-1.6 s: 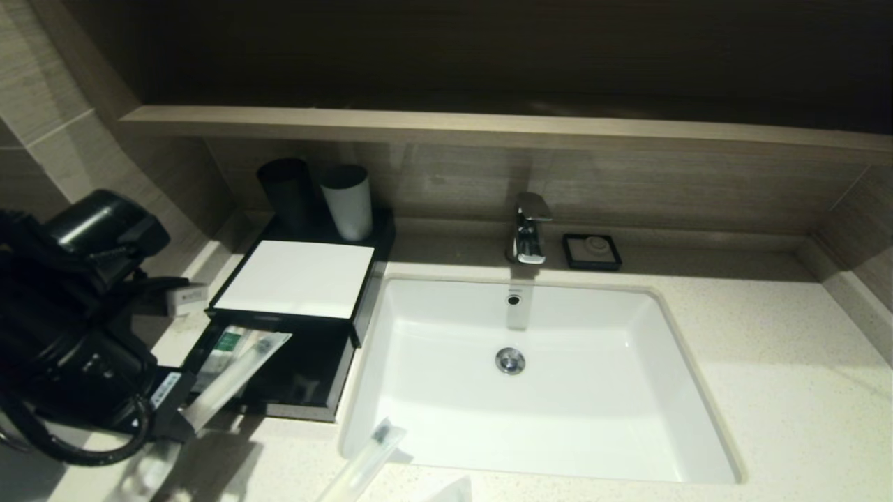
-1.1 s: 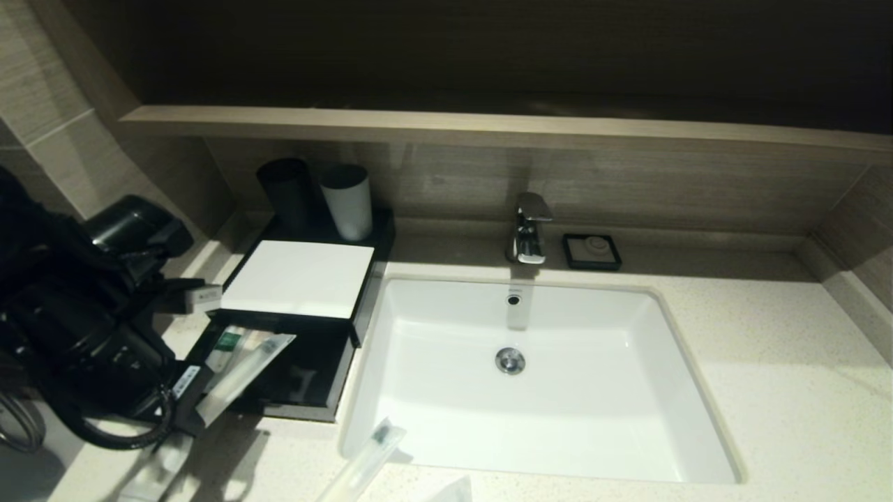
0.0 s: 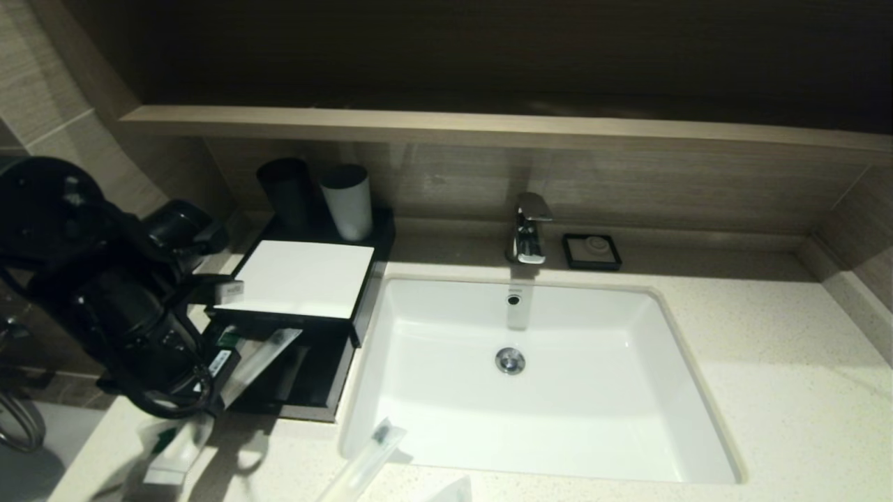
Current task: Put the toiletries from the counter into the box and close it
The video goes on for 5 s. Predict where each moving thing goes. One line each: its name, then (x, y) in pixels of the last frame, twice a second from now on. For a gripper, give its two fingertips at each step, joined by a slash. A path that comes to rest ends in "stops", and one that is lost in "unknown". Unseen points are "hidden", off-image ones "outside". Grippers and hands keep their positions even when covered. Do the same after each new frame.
long white toiletry in clear wrapper: (233, 395) (240, 390) (247, 386) (249, 382) (251, 378) (255, 373) (257, 367) (258, 362) stops
robot's left gripper: (205, 412)/(212, 413) (219, 403)/(226, 404) (228, 395)/(235, 396) (235, 388)/(242, 389) (240, 380)/(246, 381) (245, 371)/(252, 371) (252, 362)/(258, 362) (252, 353)/(259, 354) (253, 349)/(260, 349) stops

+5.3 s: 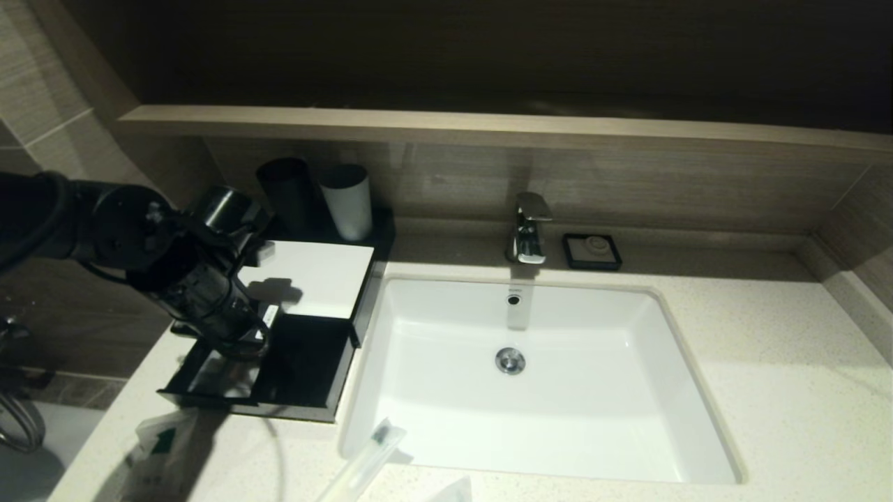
robot's left gripper: (250, 343)/(257, 344) (234, 341)/(261, 345) (216, 336)/(273, 345) (201, 320)/(272, 330) (198, 312)/(252, 320) (217, 387)/(219, 388) (207, 470)/(209, 472) outside outside outside outside

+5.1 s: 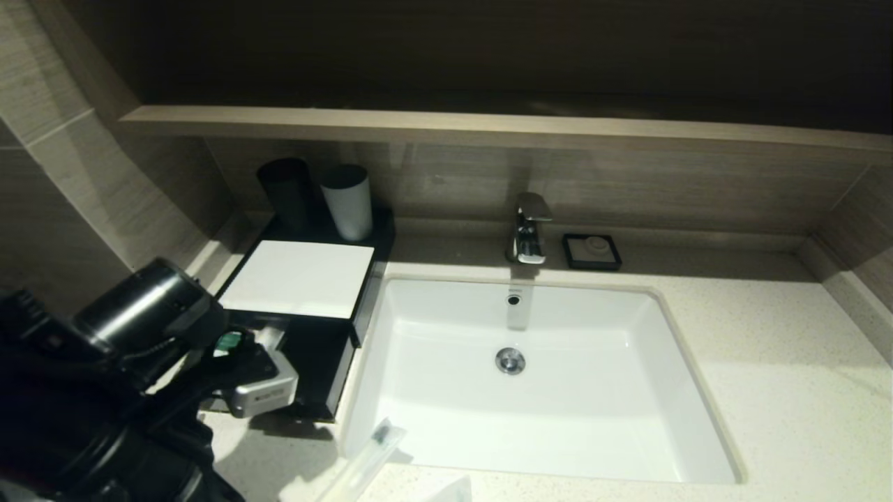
robot's left gripper: outside (274, 491)/(275, 493) (300, 480)/(301, 482) (322, 469)/(323, 471) (342, 464)/(343, 466) (349, 463)/(350, 465) (355, 465)/(357, 466) (345, 448)/(361, 478) (336, 436)/(369, 498) (322, 437)/outside (311, 439)/outside

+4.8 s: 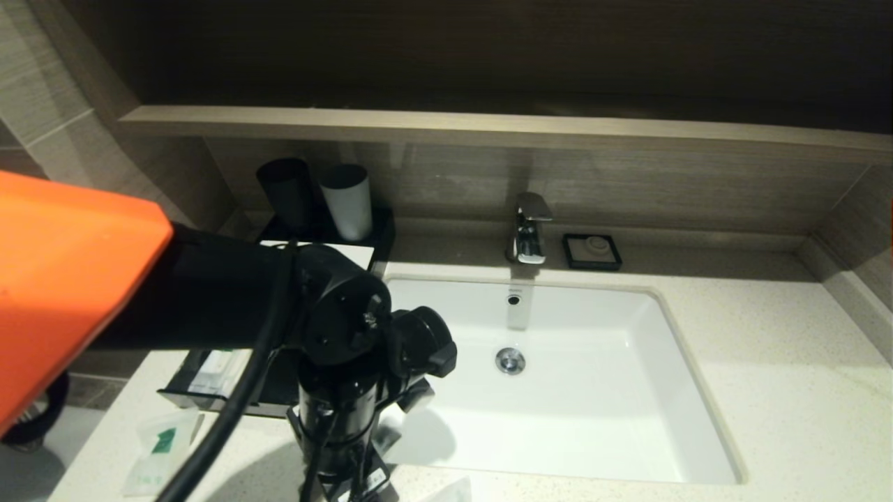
robot's left gripper: (314, 439)/outside (307, 442)/outside (298, 446)/outside (293, 450)/outside (291, 457)/outside (285, 464)/outside (285, 469)/outside (290, 475)/outside stops

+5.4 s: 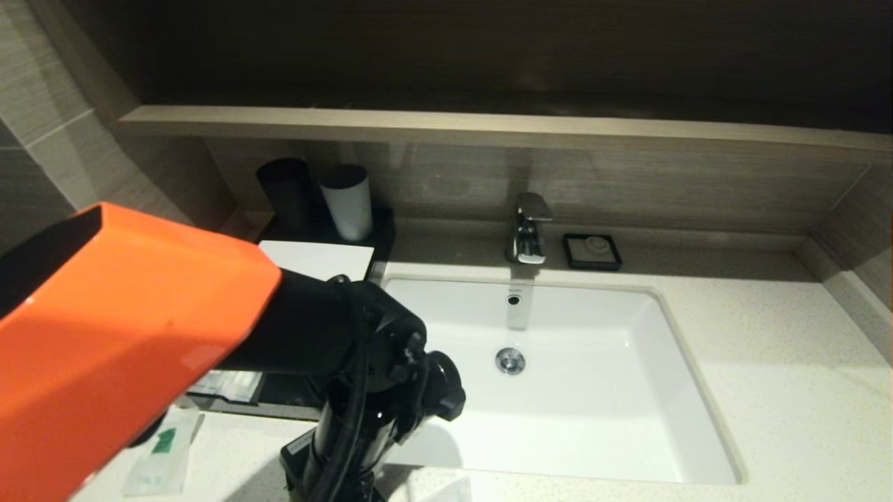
wrapped toothbrush with dark bristles: (357, 473) (357, 473) (359, 476) (362, 480) (357, 483) (331, 485) (298, 489) (268, 493) (247, 488) (227, 479) (205, 467)
robot's left gripper: (293, 480)/outside (296, 483)/outside outside outside (316, 495)/(317, 497) (297, 495)/(298, 497) (266, 500)/outside outside (205, 491)/(207, 493) (212, 449)/(214, 450) (202, 435)/(205, 436)

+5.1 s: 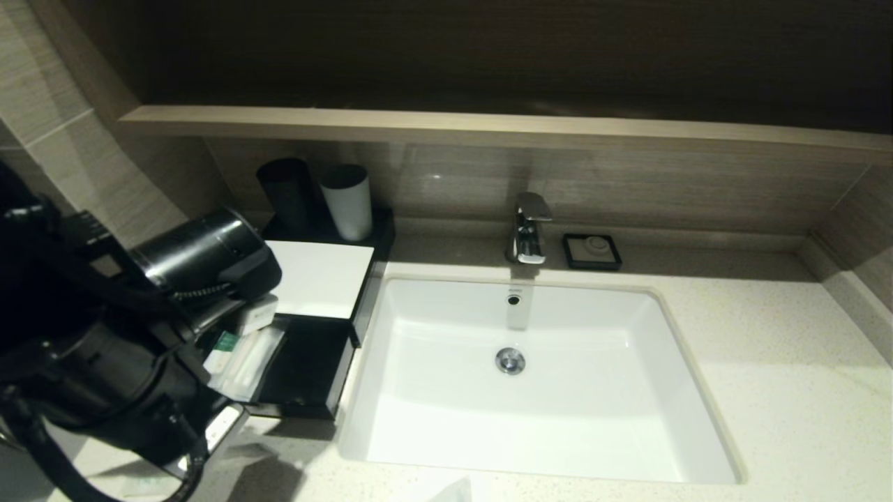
wrapped toothbrush with dark bristles: (202, 466) (226, 489) (241, 495) stops
robot's left gripper: (199, 433)/(202, 434) (191, 407)/(193, 408) (200, 426)/(203, 427) outside outside outside outside outside outside outside outside

